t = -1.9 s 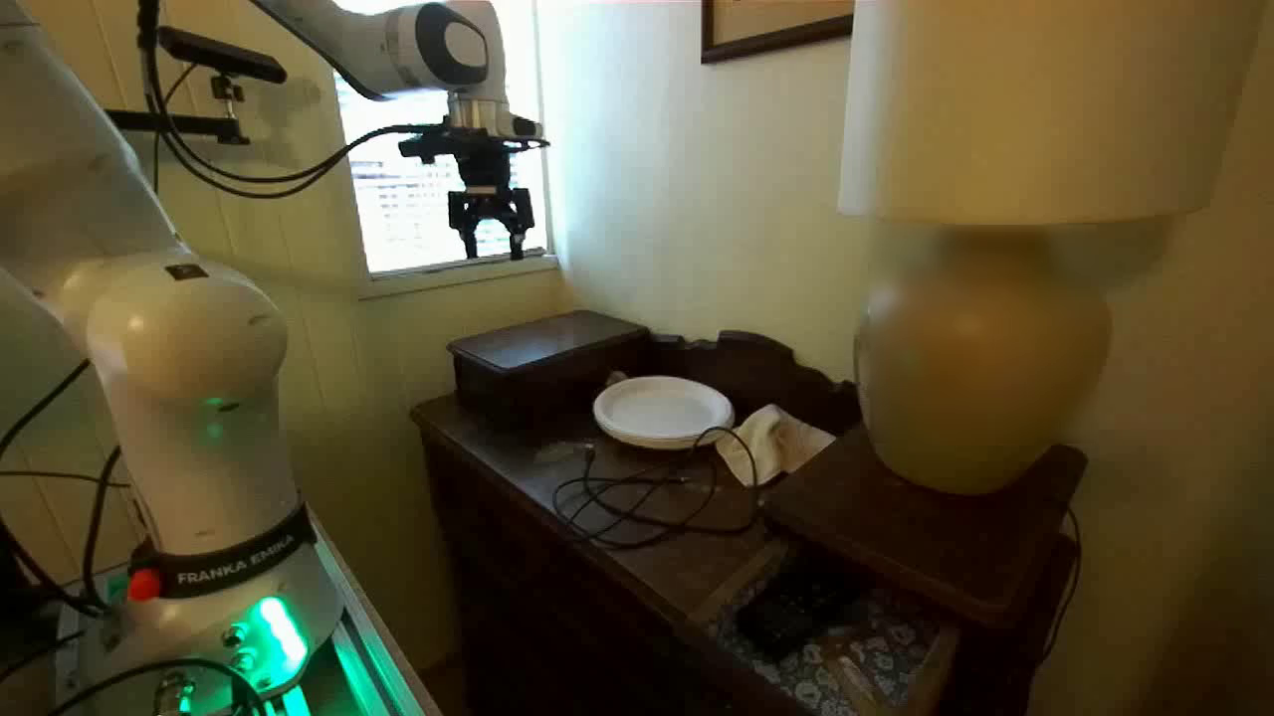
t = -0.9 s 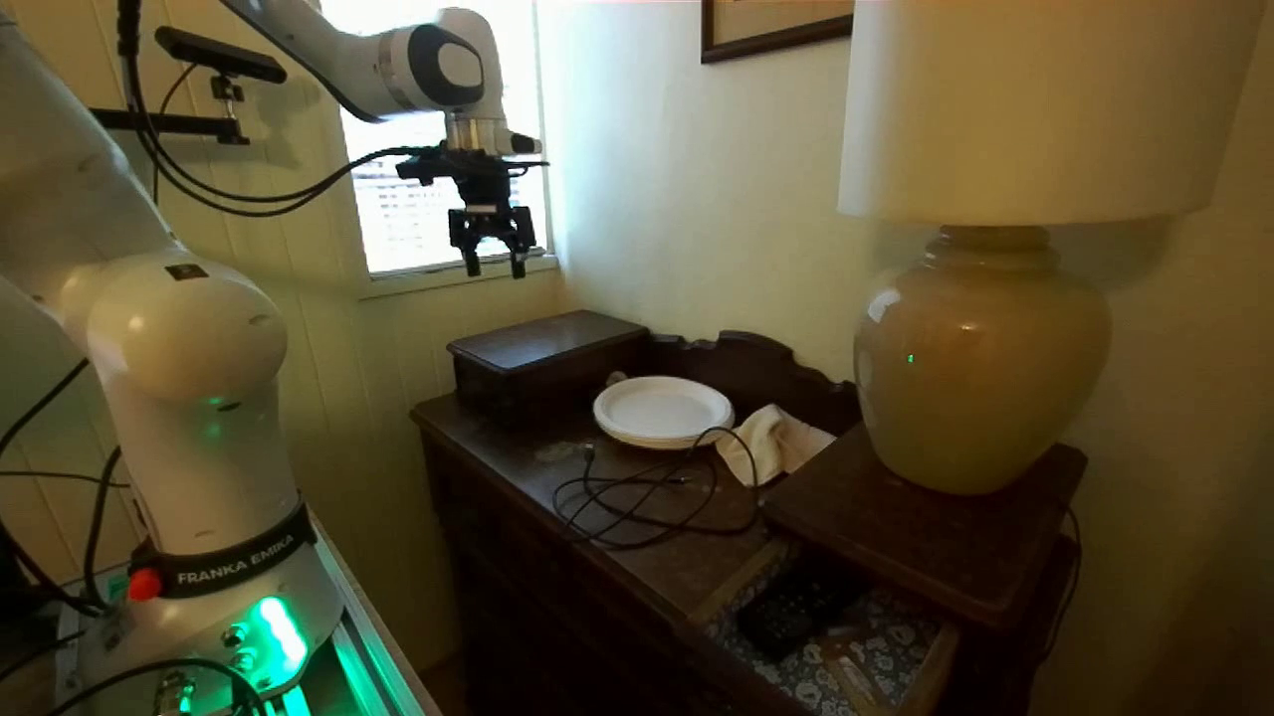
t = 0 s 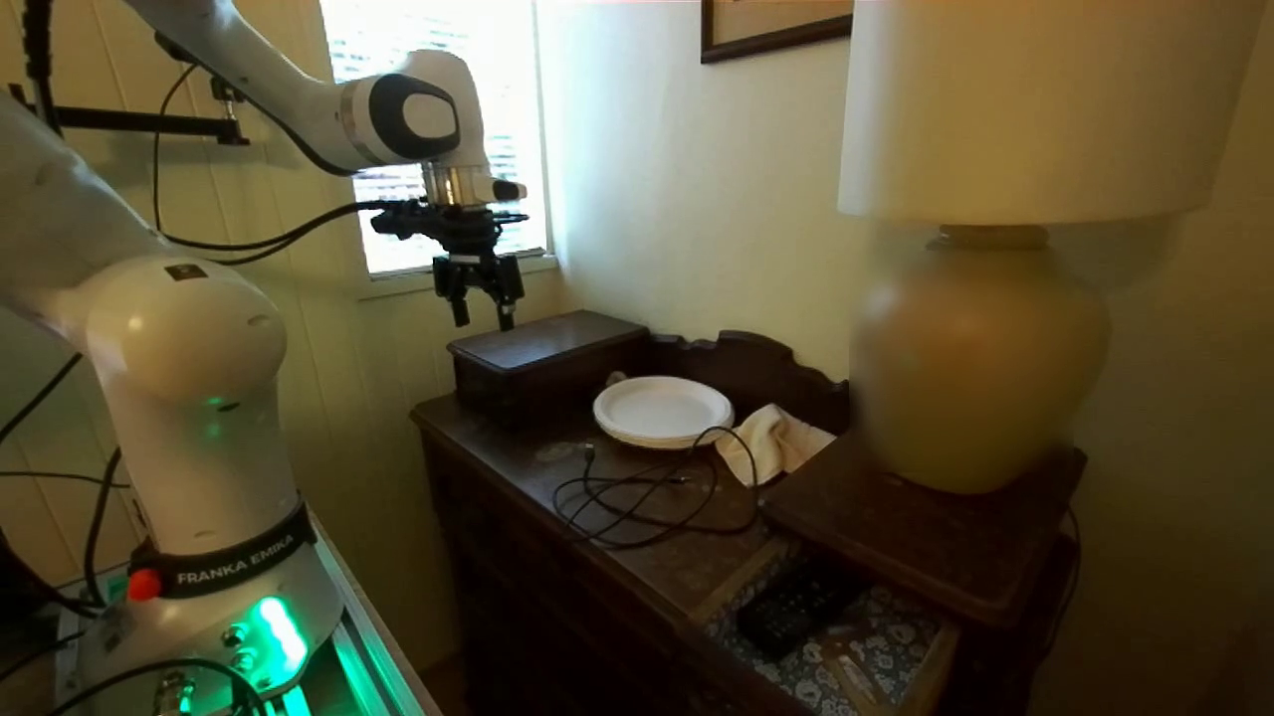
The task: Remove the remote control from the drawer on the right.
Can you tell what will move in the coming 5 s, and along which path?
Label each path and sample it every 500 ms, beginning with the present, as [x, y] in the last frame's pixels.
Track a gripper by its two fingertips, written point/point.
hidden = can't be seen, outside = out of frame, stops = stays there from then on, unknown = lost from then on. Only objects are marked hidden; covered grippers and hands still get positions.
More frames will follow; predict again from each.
gripper: [508, 328]/[468, 324] [525, 333]/[485, 329] [624, 365]/[578, 356] [703, 472]/[649, 445] [708, 488]/[655, 458] [768, 541]/[709, 503] [786, 573]/[725, 525] [794, 572]/[732, 524] [824, 571]/[756, 521] [834, 599]/[764, 542] [844, 640]/[771, 576]

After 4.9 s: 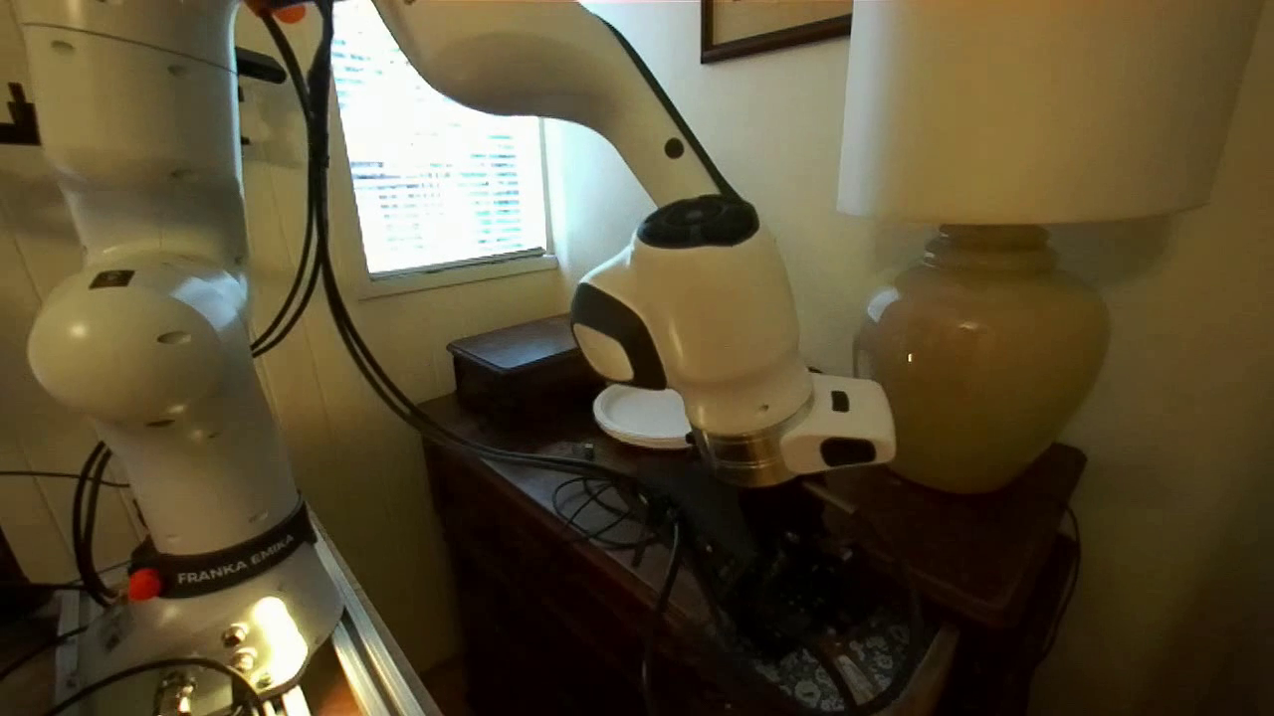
gripper: [842, 624]/[769, 563] [841, 669]/[769, 602] [853, 678]/[778, 609] [874, 677]/[792, 612] [853, 636]/[773, 578] [850, 633]/[769, 577] [850, 631]/[767, 580] [848, 638]/[764, 587] [835, 640]/[768, 600] [838, 658]/[771, 618] [864, 674]/[788, 626]

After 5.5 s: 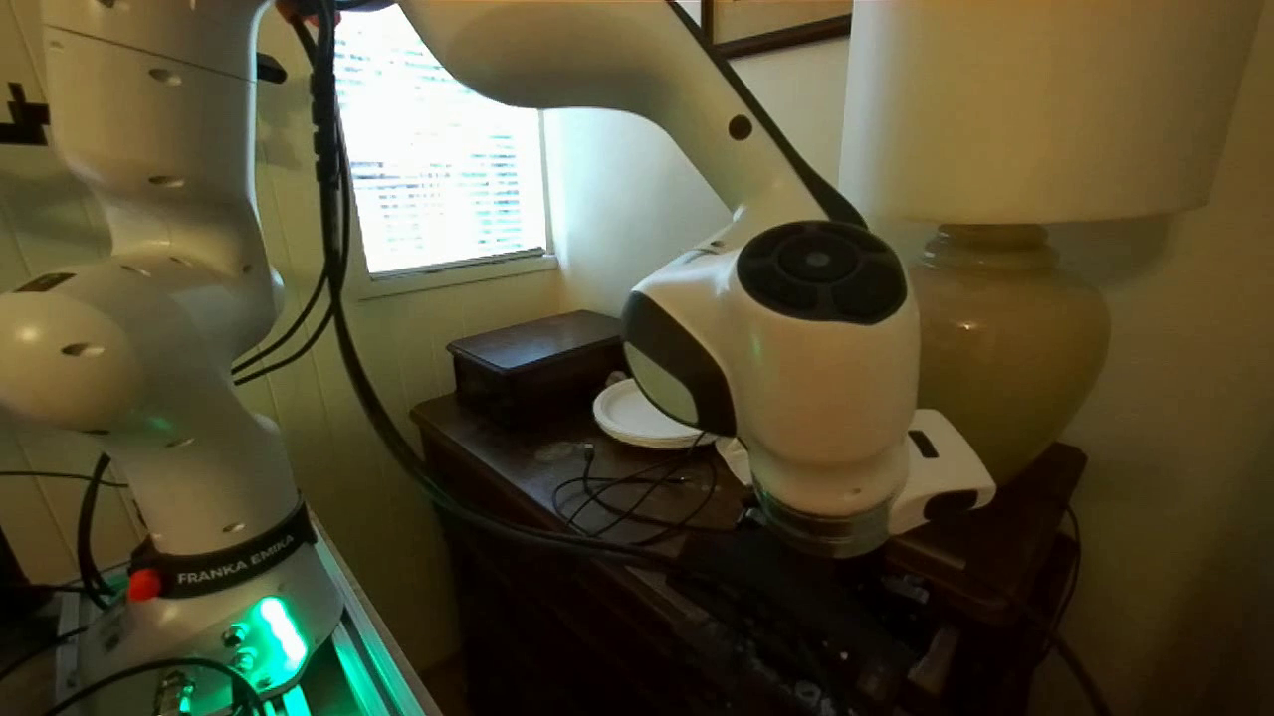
gripper: [878, 647]/[784, 593] [824, 629]/[747, 583] [816, 635]/[739, 589] [827, 645]/[748, 598] [827, 649]/[750, 604] [827, 662]/[752, 617] [819, 669]/[749, 626] [818, 656]/[762, 624] [849, 645]/[790, 611] [828, 661]/[768, 620] [809, 648]/[748, 602]

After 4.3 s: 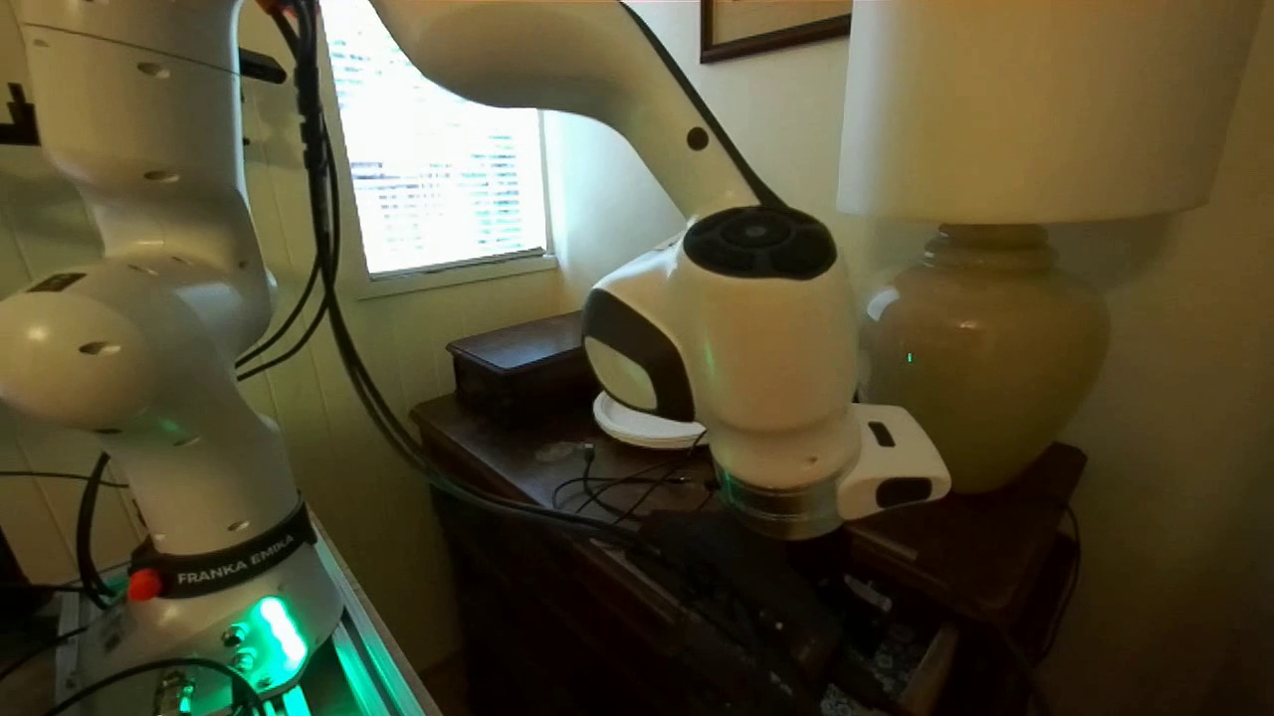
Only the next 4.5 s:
black remote control: hidden hidden [844, 533] [875, 515] [897, 513] [929, 535] [923, 514] stops
gripper: [837, 654]/[777, 615] [820, 663]/[759, 618] [785, 603]/[725, 557] [839, 546]/[790, 503] [843, 525]/[818, 488] [866, 557]/[855, 516] [860, 525]/[853, 488] [862, 520]/[851, 469] [824, 460]/[795, 417] [774, 424]/[721, 390]

